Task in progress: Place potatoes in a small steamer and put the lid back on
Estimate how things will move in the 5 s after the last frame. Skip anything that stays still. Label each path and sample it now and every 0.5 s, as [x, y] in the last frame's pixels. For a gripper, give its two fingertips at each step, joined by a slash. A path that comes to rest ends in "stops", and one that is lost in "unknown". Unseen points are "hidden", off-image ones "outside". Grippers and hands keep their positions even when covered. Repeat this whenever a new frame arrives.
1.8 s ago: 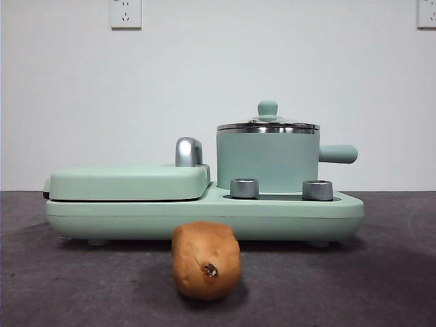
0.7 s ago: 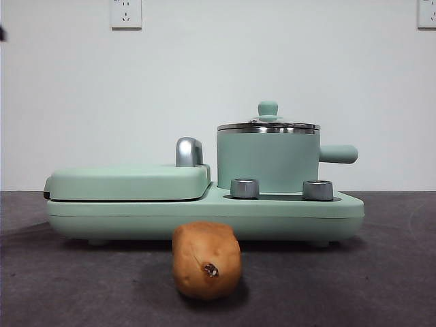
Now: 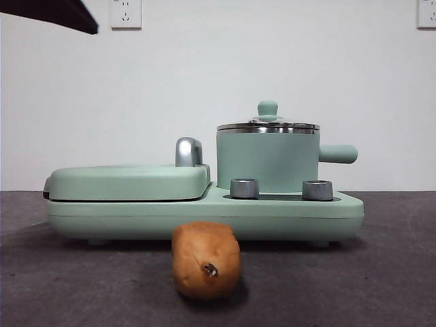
glass lid with green knob: [268, 121] [268, 121] [268, 121] [268, 121] [268, 121] [268, 121] [268, 121] [268, 121] [261, 87] [215, 26] hidden
left gripper: [97, 33]/[146, 0] [114, 44]/[166, 0] [171, 44]/[222, 0] [231, 64]/[277, 37] [255, 96]/[299, 81] [258, 114]/[302, 104] [258, 116]/[292, 112] [260, 116]/[285, 114] [253, 75]/[275, 74] outside outside
right gripper: outside outside outside outside outside outside outside outside outside [240, 50]/[305, 105] [199, 132]/[277, 174]

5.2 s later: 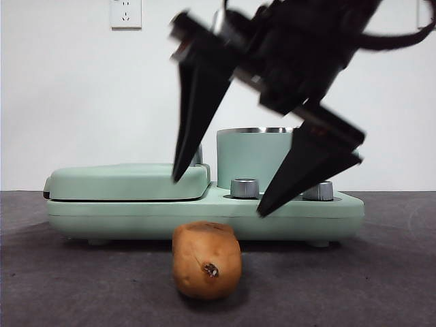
glass lid with green knob: hidden hidden hidden hidden hidden hidden [132, 12] [189, 62] [248, 92] [273, 105] [266, 115]
orange-brown potato: [206, 260] [207, 260] [213, 242] [223, 168] [250, 142] hidden hidden hidden hidden hidden hidden
left gripper: outside outside outside outside outside outside outside [178, 46]/[207, 44] [237, 80]/[263, 78] [264, 95]/[288, 94] [258, 106]/[282, 106]
right gripper: [175, 181]/[260, 215] [158, 231]/[246, 248] [177, 249]/[244, 246] [194, 173]/[249, 169] [231, 144]/[269, 143] [254, 141]/[282, 144] [276, 94]/[312, 103] [354, 20]/[396, 29] outside outside outside

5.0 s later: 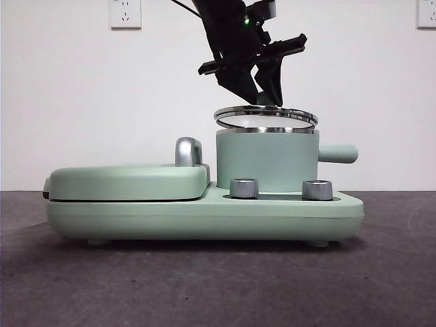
left gripper: [258, 106]/[281, 106] [259, 112]/[283, 112] [259, 114]/[283, 114] [259, 114]/[283, 114] [261, 110]/[284, 110] [260, 107]/[284, 107] [260, 113]/[283, 113] [257, 114]/[281, 114] [260, 107]/[283, 107] [258, 114]/[280, 114] [229, 97]/[282, 92]

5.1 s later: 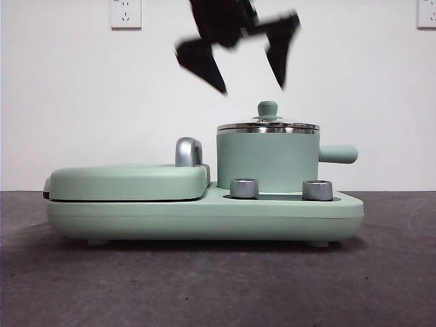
left gripper: [225, 94]/[283, 89] [113, 48]/[173, 32] [18, 27]/[78, 0] outside outside outside outside outside outside outside outside

